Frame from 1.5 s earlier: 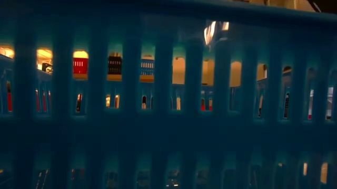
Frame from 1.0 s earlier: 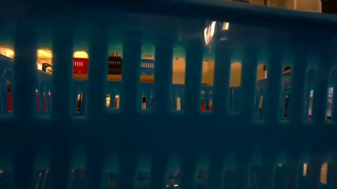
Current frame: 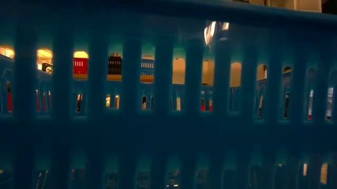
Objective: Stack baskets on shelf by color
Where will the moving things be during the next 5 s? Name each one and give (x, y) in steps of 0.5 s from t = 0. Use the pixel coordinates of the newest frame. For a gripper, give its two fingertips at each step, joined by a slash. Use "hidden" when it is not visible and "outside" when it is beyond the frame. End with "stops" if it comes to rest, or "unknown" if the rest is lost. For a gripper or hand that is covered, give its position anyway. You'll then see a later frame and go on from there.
red plastic basket: (31, 105) (31, 105) (31, 105) (31, 105) (31, 105) (31, 105) (36, 103) (45, 100) hidden hidden hidden
left gripper: outside outside outside (24, 90)/(41, 90) (24, 96)/(38, 96) (26, 97)/(32, 97) (29, 95)/(33, 95) (34, 92)/(38, 92) outside outside outside

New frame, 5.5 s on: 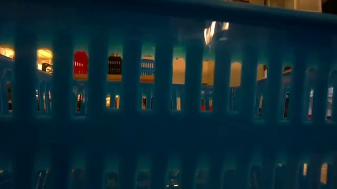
red plastic basket: (78, 49) (77, 53) (77, 54) (76, 56) (74, 59) (73, 61) (73, 62) stops
left gripper: (63, 45)/(66, 45) (63, 47)/(65, 47) (62, 49)/(64, 49) (61, 51)/(64, 51) (57, 53)/(64, 53) outside outside outside outside outside outside

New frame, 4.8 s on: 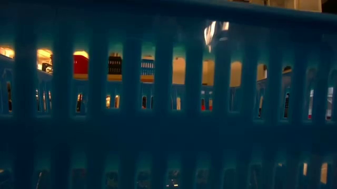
blue plastic basket: (168, 105) (168, 105) (168, 105) (168, 105) (168, 105) (142, 59) (153, 14) (154, 19) (154, 24) (151, 37) (148, 51)
right gripper: outside outside outside (206, 83)/(221, 81) (211, 115)/(219, 115) (203, 71)/(208, 71) outside outside (166, 32)/(169, 33) (164, 41)/(167, 43) (161, 55)/(164, 56)

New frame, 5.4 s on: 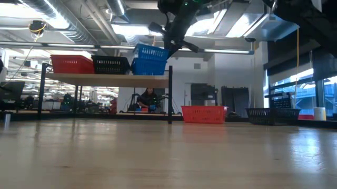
blue plastic basket: (151, 55) (150, 59) (150, 64) stops
right gripper: (164, 58)/(167, 59) (162, 57)/(167, 59) (161, 49)/(165, 49) outside (197, 34)/(200, 35) (213, 34)/(216, 35) (230, 47)/(233, 48) (241, 68)/(245, 68) (253, 89)/(258, 89) (256, 99)/(261, 99) (258, 106)/(262, 106)

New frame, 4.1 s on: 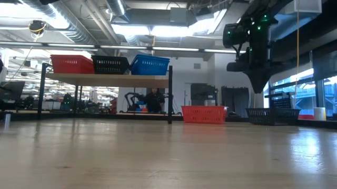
black plastic basket: (273, 116) (273, 116) (273, 116) (272, 114) (273, 115) (282, 108) (291, 112) (290, 112) (267, 87) (218, 44) (171, 25)
right gripper: (255, 93)/(260, 93) (257, 100)/(261, 100) (258, 107)/(262, 107) (260, 113)/(263, 113) (258, 114)/(262, 114) (264, 117)/(267, 117) (276, 115)/(279, 114) (275, 114)/(278, 113) (262, 81)/(265, 81) (221, 30)/(224, 30) (176, 16)/(179, 17)

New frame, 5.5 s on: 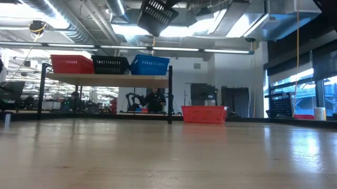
black plastic basket: (157, 17) (154, 18) (152, 16) (153, 15) (154, 15) (153, 15) (152, 17) (149, 18) (148, 22) (141, 23) (134, 19)
left gripper: outside outside outside outside (132, 6)/(137, 2) (131, 8)/(138, 5) (130, 14)/(137, 9) (130, 20)/(136, 16) (131, 27)/(135, 25) (125, 28)/(128, 26) (118, 23)/(121, 21)

